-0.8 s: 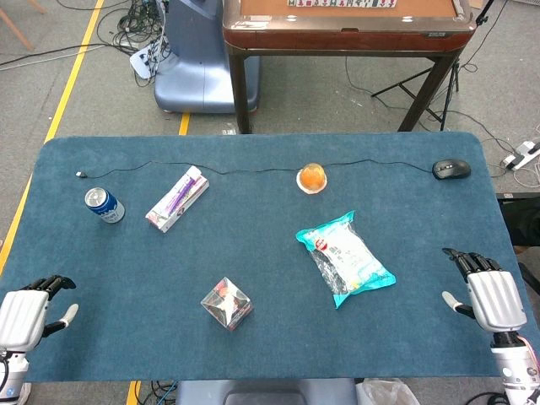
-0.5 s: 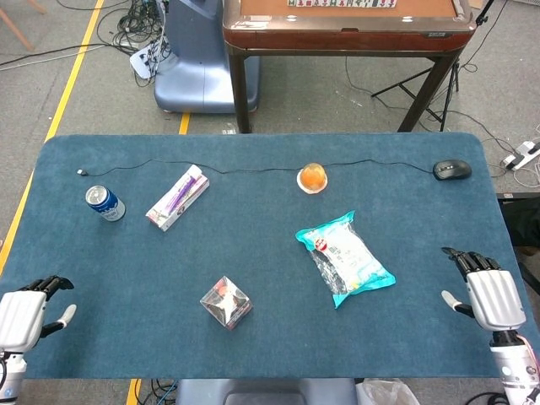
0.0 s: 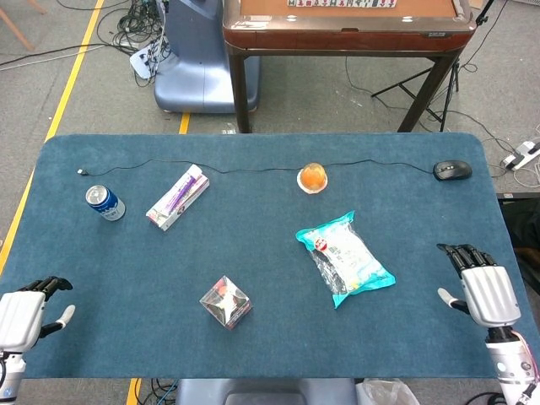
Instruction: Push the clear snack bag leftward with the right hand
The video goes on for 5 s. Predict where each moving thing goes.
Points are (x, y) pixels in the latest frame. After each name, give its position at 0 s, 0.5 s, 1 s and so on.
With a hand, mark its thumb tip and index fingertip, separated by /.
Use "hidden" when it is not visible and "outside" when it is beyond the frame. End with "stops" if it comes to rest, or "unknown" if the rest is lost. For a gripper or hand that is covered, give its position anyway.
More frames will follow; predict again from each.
clear snack bag with teal edges: (344, 258) (344, 258) (344, 258) (344, 258) (344, 258) (340, 258) (330, 253) (315, 244) (296, 237) (278, 233) (268, 231)
left robot hand: (73, 306)/(72, 288) (68, 304)/(66, 286) (62, 303)/(60, 284) (57, 303)/(53, 284) (49, 302)/(46, 284) (47, 302)/(43, 284) (43, 302)/(38, 283) (35, 301)/(30, 282) (20, 300)/(13, 282) outside outside
right robot hand: (440, 289)/(437, 245) (423, 279)/(411, 232) (405, 271)/(385, 224) (386, 275)/(361, 233) (368, 277)/(342, 240) (368, 270)/(344, 230) (360, 259)/(339, 220) (344, 245)/(325, 206) (322, 235)/(304, 196) (303, 229)/(285, 190) (295, 225)/(276, 187)

